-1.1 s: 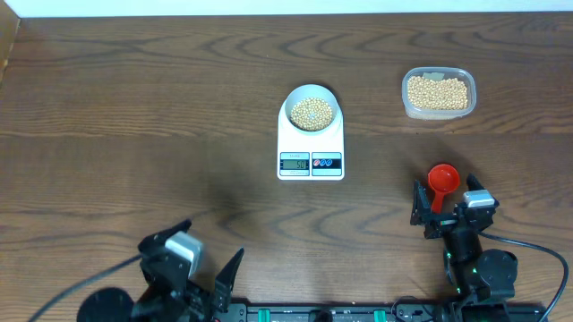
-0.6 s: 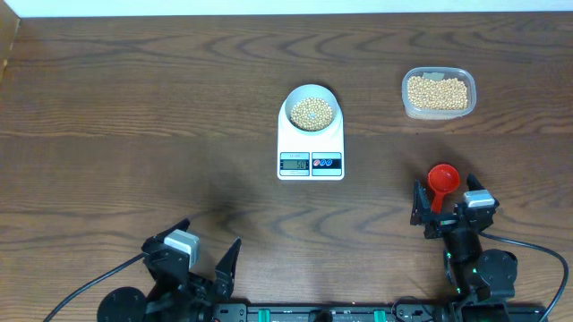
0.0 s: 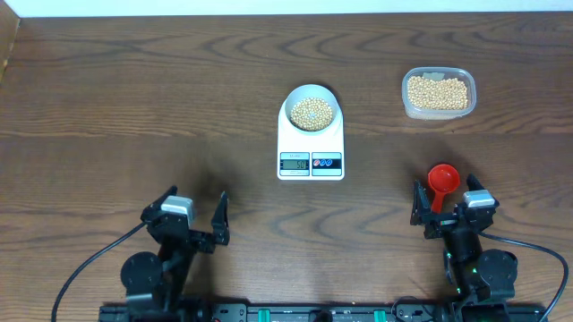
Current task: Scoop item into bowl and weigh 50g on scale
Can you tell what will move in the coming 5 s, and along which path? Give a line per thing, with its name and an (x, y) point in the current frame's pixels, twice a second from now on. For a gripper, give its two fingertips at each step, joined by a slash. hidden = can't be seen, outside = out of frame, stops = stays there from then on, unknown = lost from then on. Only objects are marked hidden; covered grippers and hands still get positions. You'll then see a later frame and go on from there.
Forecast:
robot's left gripper: (178, 186)/(225, 196) (168, 179)/(215, 182) (165, 181)/(211, 180) stops

